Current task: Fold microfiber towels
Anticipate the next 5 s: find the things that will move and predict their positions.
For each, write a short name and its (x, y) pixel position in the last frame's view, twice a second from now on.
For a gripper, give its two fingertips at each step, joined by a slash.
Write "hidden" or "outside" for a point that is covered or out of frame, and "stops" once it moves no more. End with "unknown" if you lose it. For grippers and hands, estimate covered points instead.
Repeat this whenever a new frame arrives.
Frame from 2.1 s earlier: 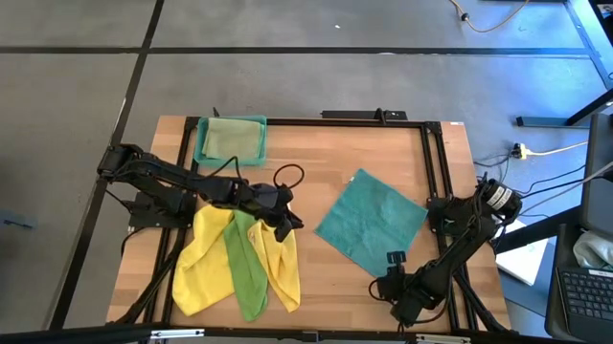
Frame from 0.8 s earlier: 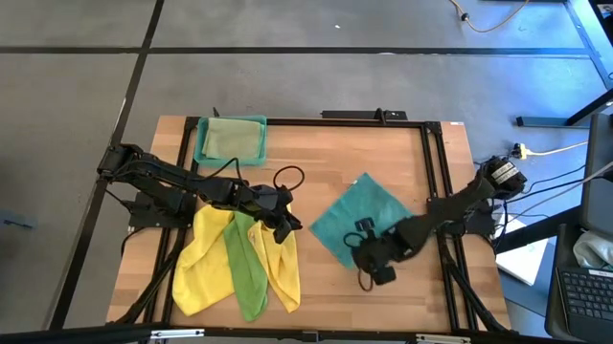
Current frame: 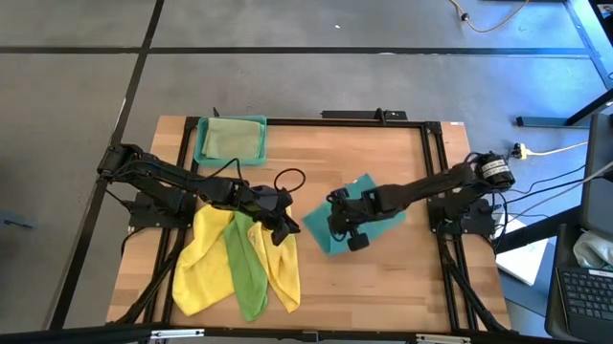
teal microfiber towel: (352, 214) (342, 211) (339, 211) stops
robot's left gripper: (298, 228)/(299, 231) (297, 219)/(299, 223) (303, 212)/(306, 218) (302, 217)/(306, 224) (299, 215)/(303, 221) (292, 201)/(296, 206) stops
robot's right gripper: (334, 225)/(333, 224) (318, 218)/(318, 217) (311, 217)/(311, 215) (307, 213)/(307, 204) (318, 200)/(322, 187) (355, 207)/(360, 201) (386, 218)/(391, 213) (377, 210)/(384, 207) (373, 214)/(381, 213) (371, 213)/(377, 212) (372, 215)/(374, 214)

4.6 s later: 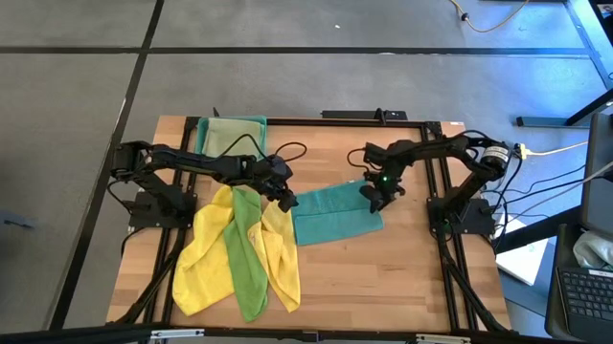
robot's left gripper: (293, 200)/(298, 205) (293, 198)/(298, 203) (293, 198)/(298, 203) (293, 197)/(298, 202) (316, 176)/(319, 181) (329, 177)/(331, 182) (350, 175)/(351, 180) (348, 177)/(348, 182) (347, 194)/(347, 199) (346, 202)/(346, 207) (343, 209)/(344, 214)
robot's right gripper: (371, 213)/(376, 213) (372, 215)/(373, 215) (373, 215)/(373, 215) (359, 195)/(359, 195) (356, 191)/(356, 190) (351, 183)/(351, 182) (355, 185)/(354, 185) stops

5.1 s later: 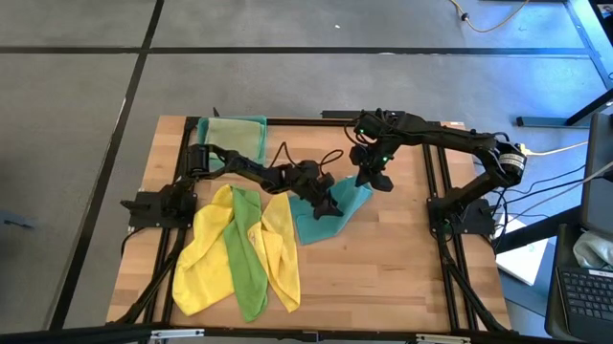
teal microfiber towel: (327, 208) (327, 206) (327, 204) (328, 201) (328, 198) (328, 197) (326, 196) (321, 194) (317, 192) stops
robot's left gripper: (342, 210)/(342, 215) (334, 218)/(335, 223) (329, 221)/(330, 226) (331, 214)/(332, 218) (328, 213)/(330, 217) (327, 216)/(328, 219) (321, 218)/(322, 218) (304, 213)/(304, 213) (297, 204)/(297, 204) (296, 200)/(296, 200) (288, 199)/(290, 201)
robot's right gripper: (356, 187)/(356, 186) (358, 182)/(358, 182) (358, 181)/(358, 180) (364, 177)/(364, 176) (366, 177)/(366, 177) (367, 167)/(367, 167) (363, 169)/(363, 169) (341, 159)/(341, 159) (334, 161)/(334, 161) (328, 152)/(328, 152) (332, 151)/(334, 144)

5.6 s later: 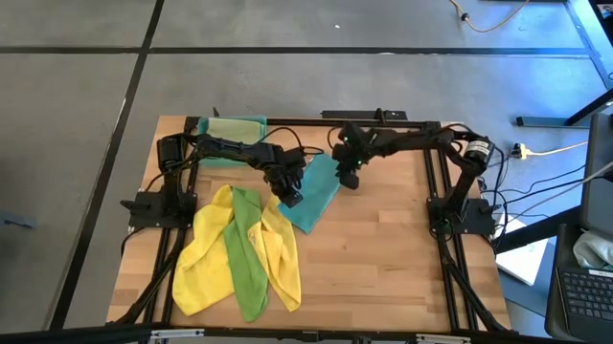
teal microfiber towel: (313, 191) (316, 191) (329, 191) (341, 193) (351, 194) (351, 194) (351, 194) (349, 196) (346, 202) (346, 205) (350, 203)
robot's left gripper: (289, 203)/(291, 205) (285, 207)/(287, 209) (271, 205)/(272, 207) (283, 190)/(285, 193) (288, 193)/(289, 195) (291, 192)/(292, 195) (288, 196)/(288, 199) (286, 198)/(286, 201) (286, 198)/(286, 201) (287, 197)/(287, 200) (299, 204)/(298, 207)
robot's right gripper: (336, 176)/(337, 170) (349, 184)/(351, 179) (365, 185)/(368, 180) (376, 193)/(379, 188) (375, 183)/(381, 177) (337, 218)/(336, 205) (333, 236)/(331, 224) (331, 236)/(330, 227) (328, 239)/(328, 239) (333, 233)/(333, 233) (341, 213)/(341, 213)

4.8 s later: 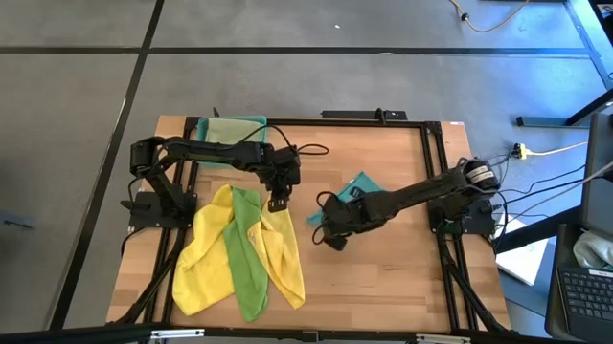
teal microfiber towel: (350, 203) (351, 203) (351, 203) (351, 203) (351, 203) (355, 206) (355, 212) (353, 223) (351, 231) (352, 230) (354, 226)
robot's left gripper: (288, 196)/(288, 200) (310, 208)/(309, 211) (319, 204)/(314, 216) (317, 212)/(312, 225) (315, 211)/(312, 225) (313, 219)/(312, 224) (318, 218)/(318, 218) (317, 233)/(317, 233) (330, 226)/(330, 227) (335, 217)/(335, 217) (336, 202)/(336, 202)
robot's right gripper: (336, 218)/(336, 218) (342, 218)/(342, 217) (339, 219)/(339, 219) (340, 220)/(340, 220) (339, 220)/(340, 220) (340, 223)/(341, 222) (348, 236)/(349, 236) (354, 255)/(354, 254) (368, 251)/(368, 251) (373, 242)/(374, 242) (375, 226)/(375, 226)

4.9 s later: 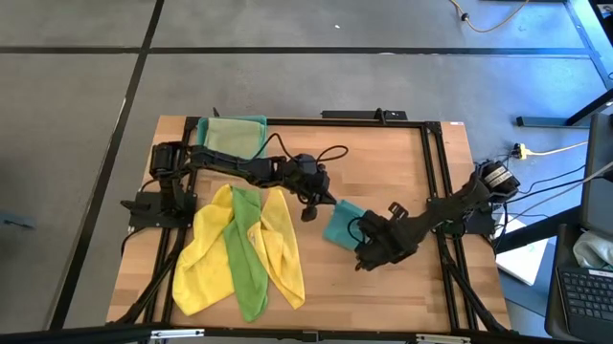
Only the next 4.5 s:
robot's left gripper: (335, 203)/(335, 203) (337, 207)/(337, 208) (337, 210)/(337, 213) (335, 216)/(335, 218) (333, 220)/(333, 222) (324, 200)/(324, 202) (313, 190)/(313, 193) (311, 193)/(312, 195) (310, 194)/(312, 196) (307, 201)/(308, 204)
robot's right gripper: (374, 228)/(374, 227) (384, 225)/(384, 225) (384, 226)/(386, 224) (377, 218)/(388, 215) (362, 231)/(370, 228) (361, 208)/(367, 204) (362, 210)/(361, 204) (351, 201)/(348, 197) (359, 211)/(355, 207) (358, 214)/(352, 207)

